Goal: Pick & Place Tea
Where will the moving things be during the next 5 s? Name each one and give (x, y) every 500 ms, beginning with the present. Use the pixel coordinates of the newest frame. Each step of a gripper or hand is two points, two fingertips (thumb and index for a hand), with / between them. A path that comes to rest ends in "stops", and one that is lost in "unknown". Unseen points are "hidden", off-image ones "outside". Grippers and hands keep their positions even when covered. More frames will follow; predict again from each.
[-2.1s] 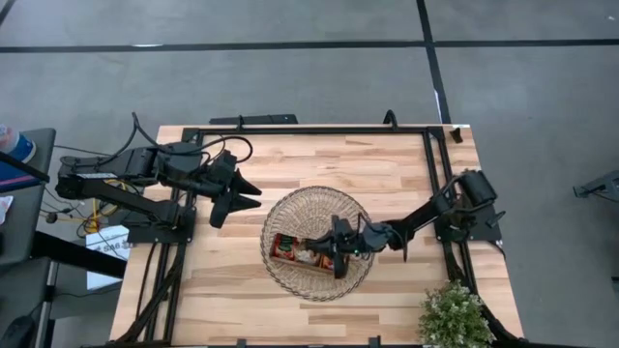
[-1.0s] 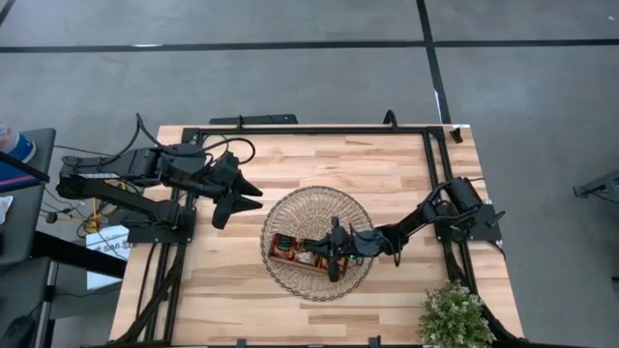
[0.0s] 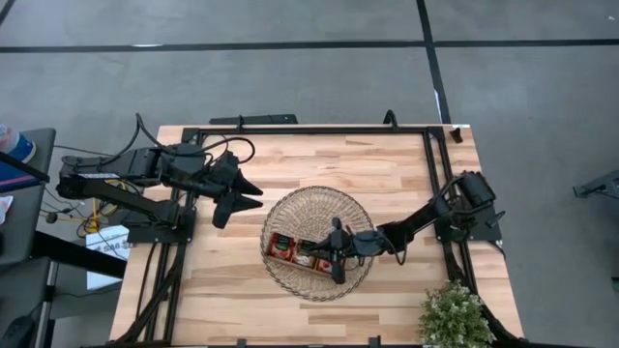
robot's left gripper: (263, 194)/(263, 204) (263, 194)/(263, 204) (263, 189)/(264, 197) (270, 195)/(270, 195) (244, 179)/(244, 179) (229, 179)/(229, 179) (237, 188)/(237, 188) (244, 206)/(244, 206) stops
robot's right gripper: (309, 254)/(309, 250) (311, 258)/(311, 254) (335, 232)/(335, 230) (357, 214)/(357, 214) (356, 209)/(356, 209) (356, 202)/(356, 202) (355, 199)/(355, 199) (356, 200)/(356, 200) (364, 212)/(364, 212) (376, 206)/(376, 206) (391, 195)/(391, 195)

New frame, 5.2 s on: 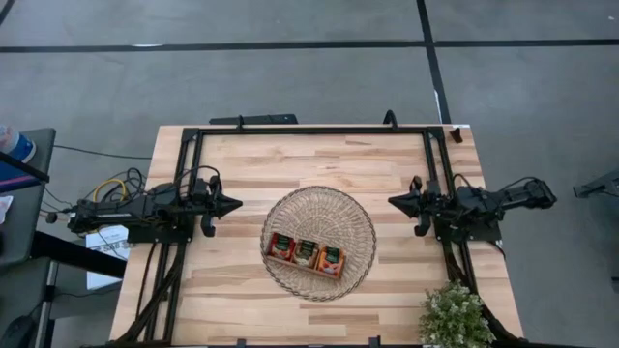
human hand: outside outside outside outside outside outside outside (0, 318)/(4, 313) (0, 316)/(12, 307) (2, 315)/(22, 311) (0, 325)/(13, 317)

